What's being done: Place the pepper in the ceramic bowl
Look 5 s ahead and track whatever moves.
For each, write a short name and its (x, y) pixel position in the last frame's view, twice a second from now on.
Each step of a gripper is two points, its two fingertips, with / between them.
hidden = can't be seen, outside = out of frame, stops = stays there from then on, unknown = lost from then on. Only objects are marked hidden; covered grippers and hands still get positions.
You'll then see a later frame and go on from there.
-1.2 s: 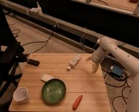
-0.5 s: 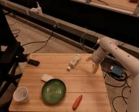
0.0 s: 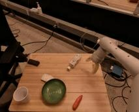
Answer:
robot's right gripper: (92, 73)/(87, 62) (92, 73)/(87, 62) (92, 73)/(87, 62) (91, 78)/(83, 67) (89, 86)/(79, 74) (88, 94)/(78, 81) (88, 94)/(77, 82) (86, 101)/(75, 88) (84, 108)/(74, 94) (81, 106)/(77, 99) (81, 100)/(81, 99)

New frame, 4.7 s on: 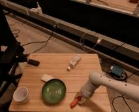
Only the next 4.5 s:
red pepper: (76, 102) (80, 100) (83, 90) (76, 83) (70, 79) (70, 79) (66, 80) (58, 84) (53, 89) (50, 92)
robot's right gripper: (80, 104)/(78, 100) (82, 97)/(82, 96) (86, 88)/(85, 87) (82, 79)/(82, 78) (73, 77)/(73, 76) (73, 77)/(73, 76) (69, 78)/(68, 77) (60, 84)/(58, 81) (56, 94)/(49, 84) (57, 94)/(48, 82)

